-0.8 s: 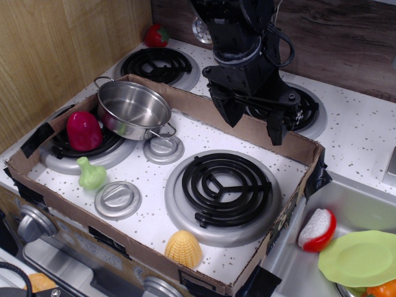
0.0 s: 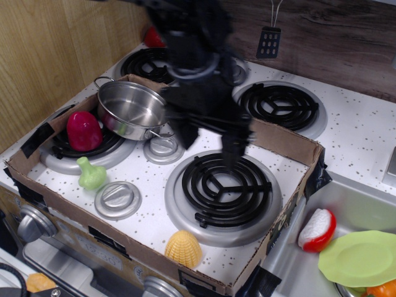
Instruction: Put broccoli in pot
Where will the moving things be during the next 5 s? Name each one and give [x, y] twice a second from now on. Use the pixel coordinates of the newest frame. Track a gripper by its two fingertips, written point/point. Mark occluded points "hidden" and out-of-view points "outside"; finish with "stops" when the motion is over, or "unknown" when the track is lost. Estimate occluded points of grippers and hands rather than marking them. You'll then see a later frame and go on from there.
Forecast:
light green toy broccoli: [91, 174] [91, 174] [91, 174] [91, 174] [91, 174] [94, 170] [101, 154] [115, 121] [129, 88] [137, 96] [152, 114]
black robot gripper: [187, 148]/[230, 169] [137, 144]/[178, 164] [97, 148]/[136, 166] [70, 162]/[108, 179] [56, 181]/[85, 192] [71, 175]/[90, 183] [85, 158]/[98, 164] [99, 125]/[112, 130] [113, 92]/[126, 97] [109, 87]/[129, 95] [103, 85]/[136, 97]

